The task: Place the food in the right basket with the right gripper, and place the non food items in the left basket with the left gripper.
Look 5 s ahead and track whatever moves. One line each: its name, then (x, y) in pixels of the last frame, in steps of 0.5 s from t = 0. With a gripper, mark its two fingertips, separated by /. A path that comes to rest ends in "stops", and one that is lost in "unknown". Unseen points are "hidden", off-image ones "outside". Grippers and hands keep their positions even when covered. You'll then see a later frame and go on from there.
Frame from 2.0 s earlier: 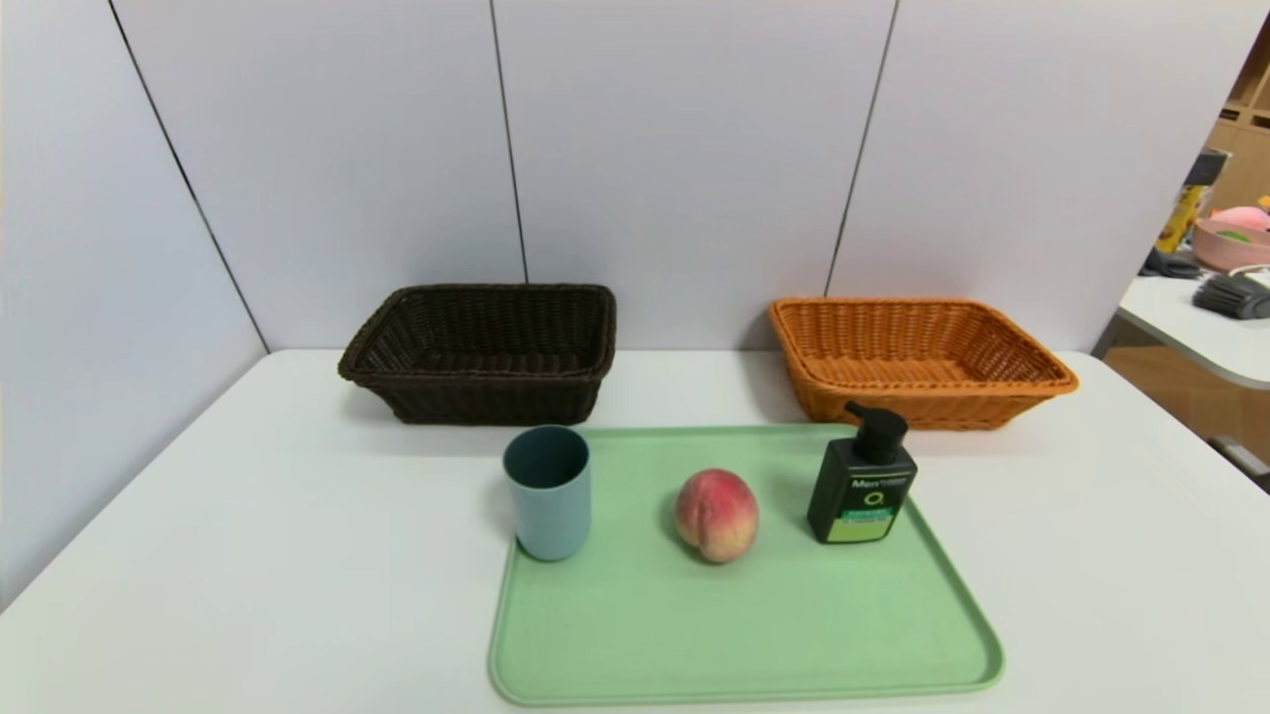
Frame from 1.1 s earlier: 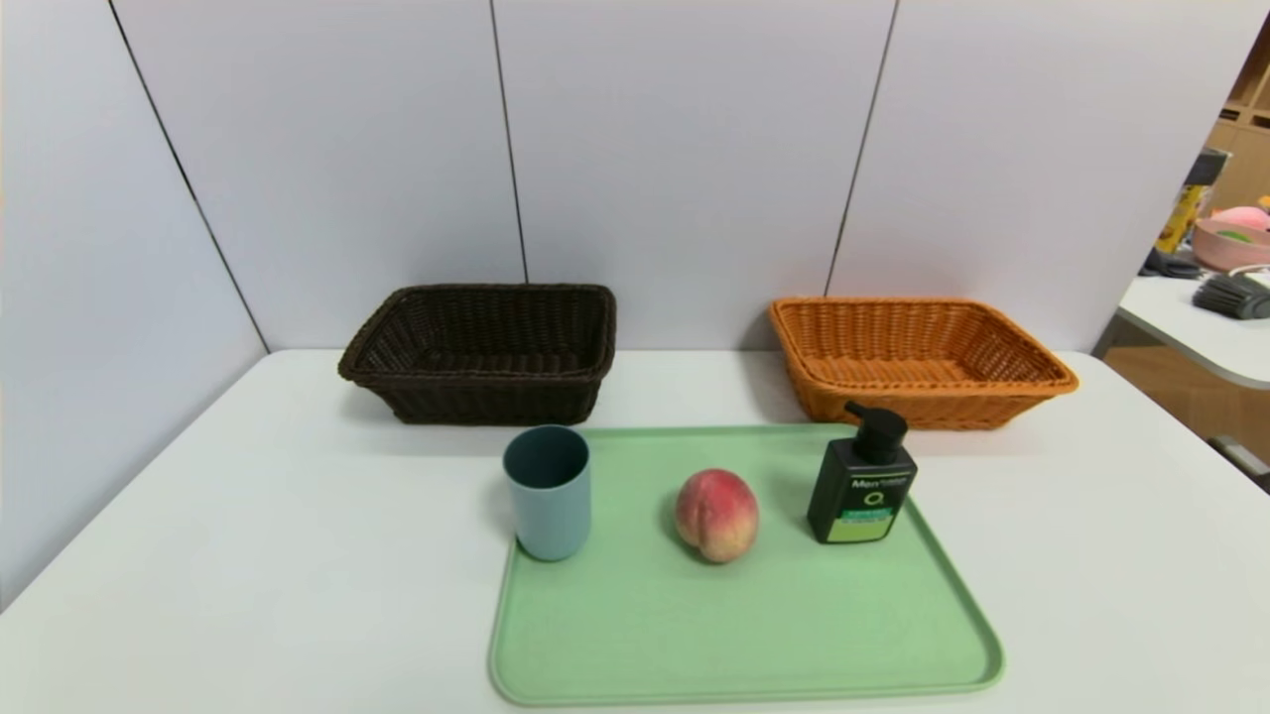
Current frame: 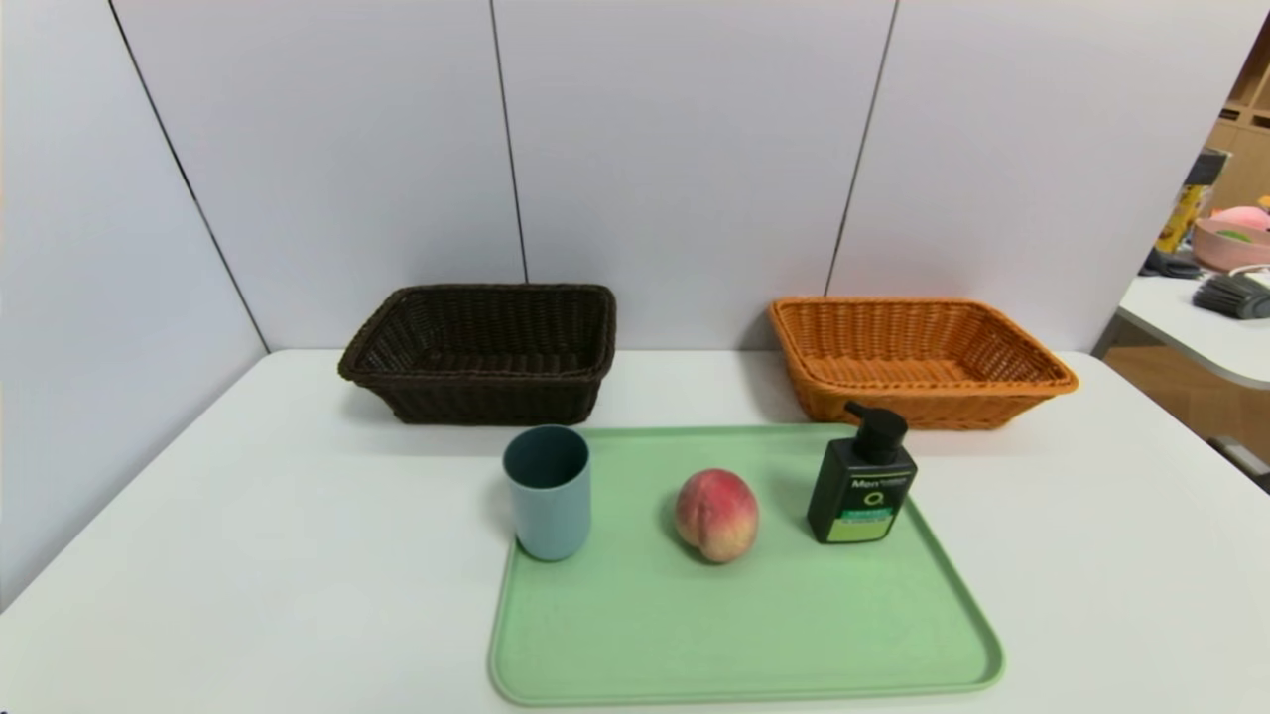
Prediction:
robot's left gripper: outside (133, 677)/outside (326, 622)/outside (430, 543)/(508, 631) (452, 503)/(538, 565) (470, 510)/(568, 553) (488, 511)/(589, 546) (517, 499)/(614, 530) (521, 482)/(617, 507) (512, 464)/(605, 486) (515, 463)/(607, 485)

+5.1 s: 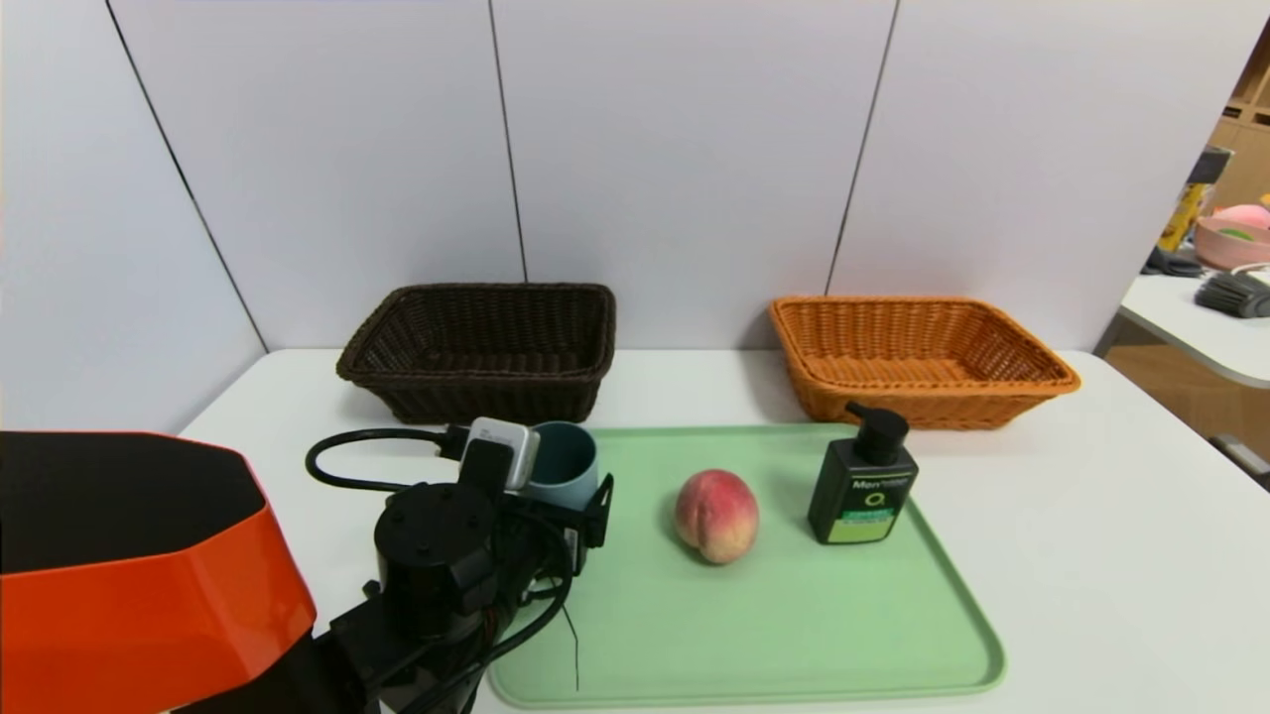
blue-grey cup: (558, 488) (557, 487) (545, 476) (538, 459) (491, 356) (453, 286) (442, 283) (436, 285) (440, 294) (442, 299) (444, 310)
robot's left gripper: (515, 463)/(607, 485) (514, 463)/(606, 485) (526, 466)/(588, 480) (522, 452)/(585, 466) (487, 363)/(557, 375) (416, 269)/(483, 277) (409, 261)/(467, 267) (424, 299)/(476, 305) stops

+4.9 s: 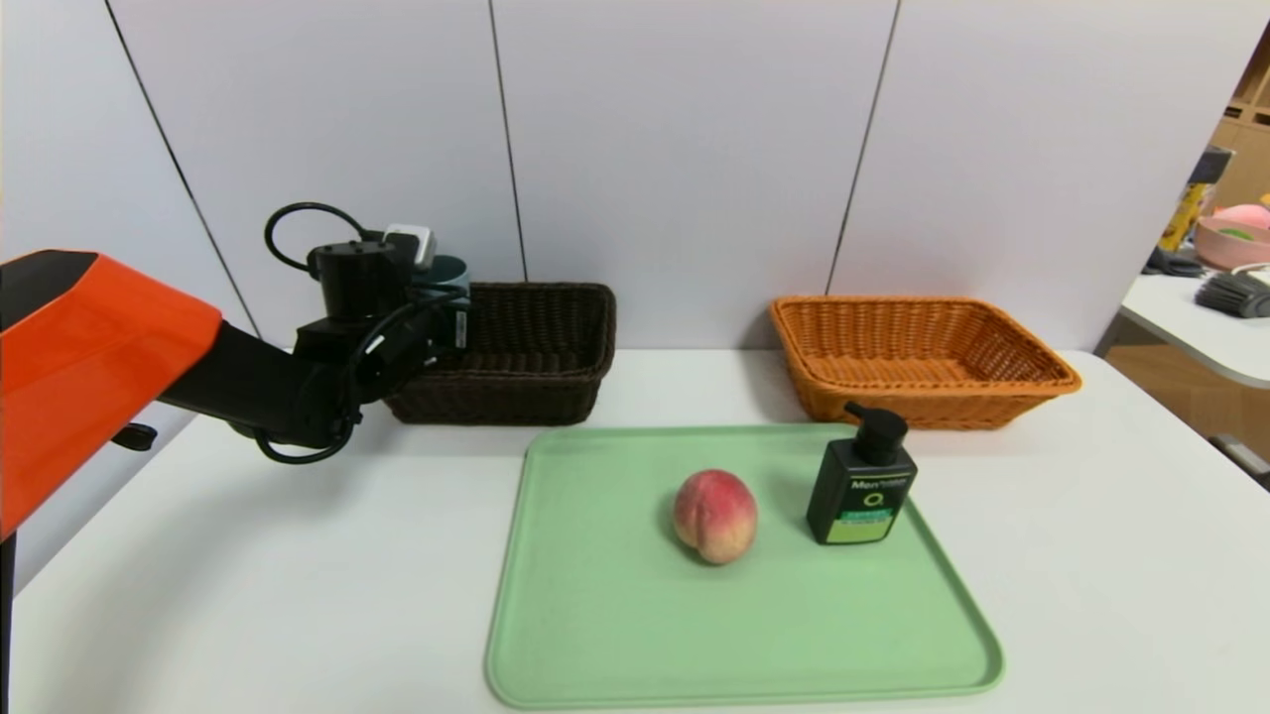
blue-grey cup: (442, 299) (447, 337) (447, 337) (447, 337) hidden (447, 337) stops
robot's left gripper: (426, 306)/(476, 312) (415, 304)/(481, 311) (398, 282)/(475, 291) (391, 268)/(481, 291) (524, 325)/(617, 377) (628, 383)/(731, 465) (726, 428)/(826, 537) (776, 465)/(862, 581) (792, 448)/(871, 548) (801, 446)/(879, 539) (811, 438)/(888, 529)

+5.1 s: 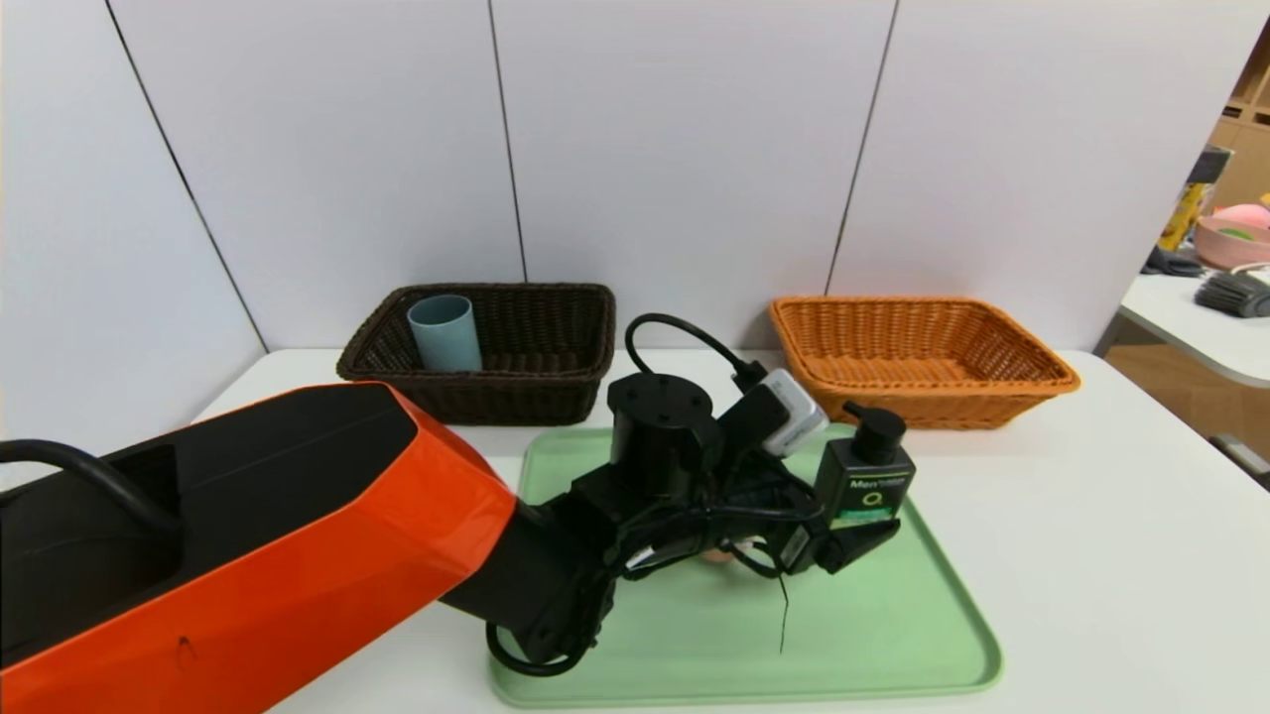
black pump bottle with green label: (861, 480) (861, 480) (861, 480) (861, 480) (861, 480) (861, 480) (861, 480) (864, 482) (869, 488) (870, 489) (868, 455)
robot's left gripper: (812, 437)/(890, 527) (818, 437)/(894, 524) (824, 434)/(900, 520) (829, 442)/(905, 530) (839, 446)/(916, 535) (852, 451)/(930, 541) (858, 451)/(936, 540) (859, 453)/(936, 541) (870, 466)/(920, 524) (880, 480)/(907, 511) (882, 447)/(910, 477)

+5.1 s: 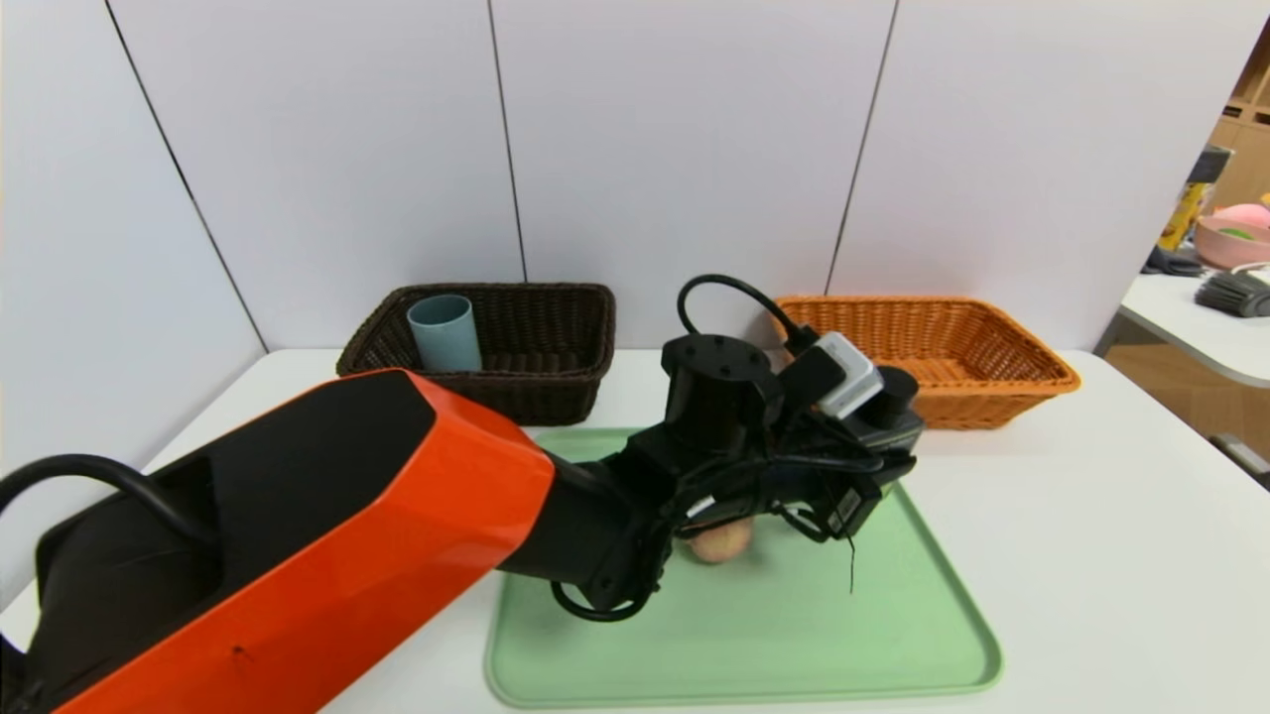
black pump bottle with green label: (867, 438) (751, 341) (617, 280) (520, 254) (522, 281) (538, 309) (544, 325) (545, 334) stops
robot's left gripper: (874, 427)/(903, 456) (764, 328)/(790, 348) (607, 258)/(630, 270) (536, 248)/(557, 257) (544, 282)/(564, 290) (562, 305)/(581, 314) (566, 311)/(586, 320) (558, 303)/(596, 320) (547, 285)/(598, 308) (508, 281)/(569, 307) (434, 274)/(508, 307)

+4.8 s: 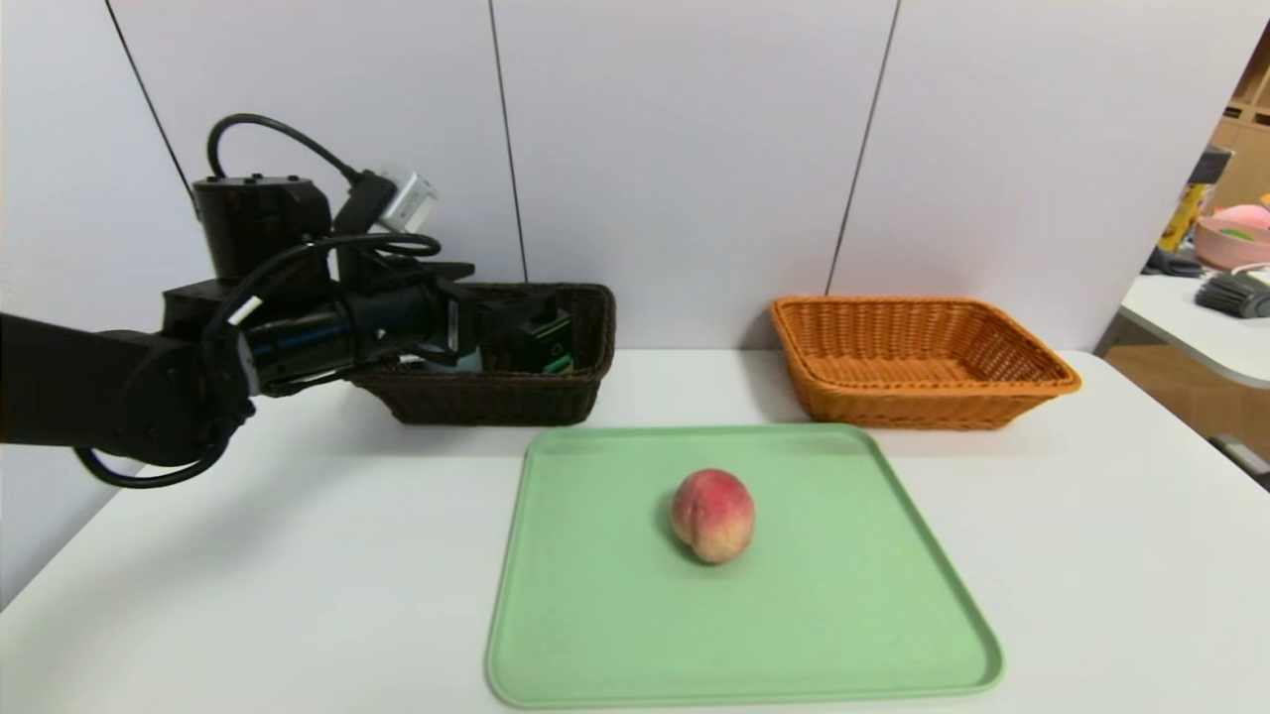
robot's left gripper: (470, 278)/(537, 307) (365, 284)/(450, 325) (159, 354)/(271, 416) outside/(114, 578) outside outside outside stops

